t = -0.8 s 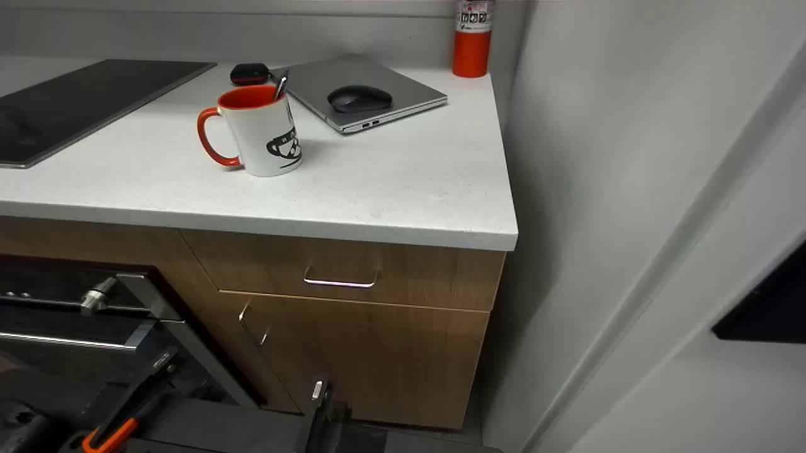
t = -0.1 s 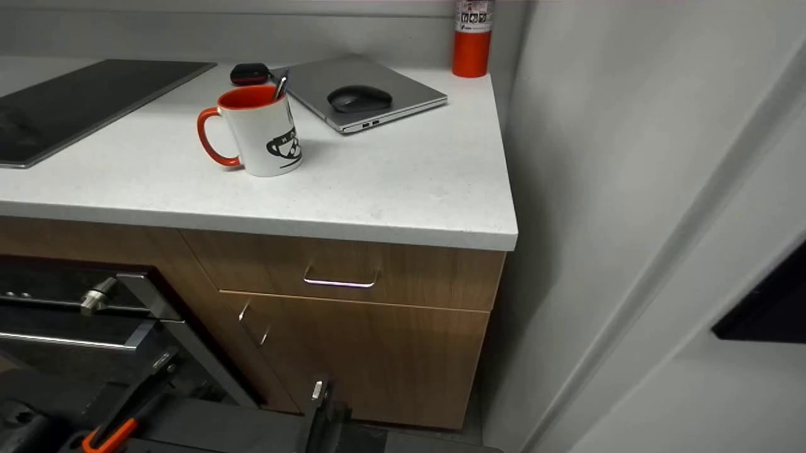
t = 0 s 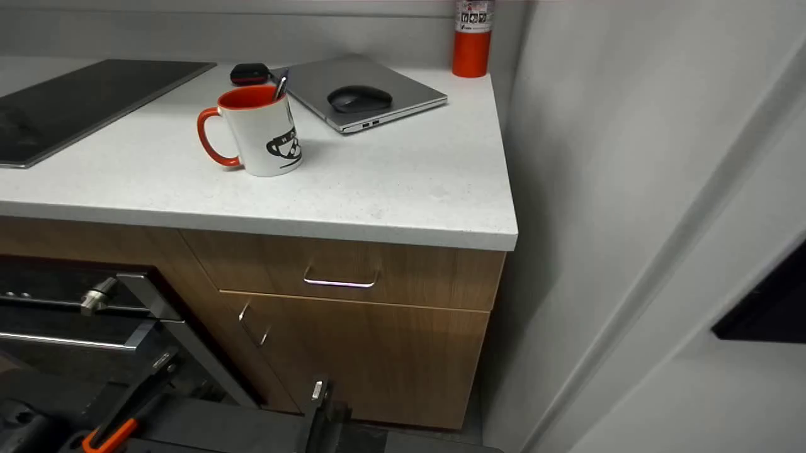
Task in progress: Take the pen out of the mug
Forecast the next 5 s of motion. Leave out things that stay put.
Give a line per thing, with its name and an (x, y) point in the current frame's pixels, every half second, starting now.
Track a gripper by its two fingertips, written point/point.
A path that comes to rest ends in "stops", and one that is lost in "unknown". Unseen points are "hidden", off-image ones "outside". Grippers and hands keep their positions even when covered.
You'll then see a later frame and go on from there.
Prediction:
black pen: (270, 116) (270, 116) (270, 116) (270, 116) (270, 116) (269, 115) (269, 106) (268, 96) (265, 79) (269, 40) (302, 84)
black robot gripper: outside outside outside (215, 16)/(281, 34) (233, 42)/(296, 71) (243, 55)/(299, 85) (253, 54)/(295, 76) (264, 52)/(291, 66) (273, 50)/(287, 58) outside outside

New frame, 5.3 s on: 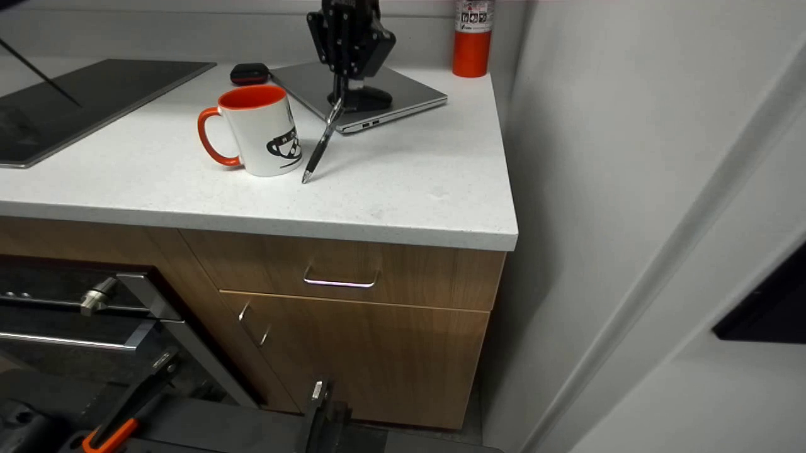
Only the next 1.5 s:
black pen: (324, 140) (349, 148) (358, 156) (359, 156)
black robot gripper: (338, 102)/(346, 107) (374, 121)/(383, 127) (378, 109)/(397, 128) (375, 104)/(403, 125)

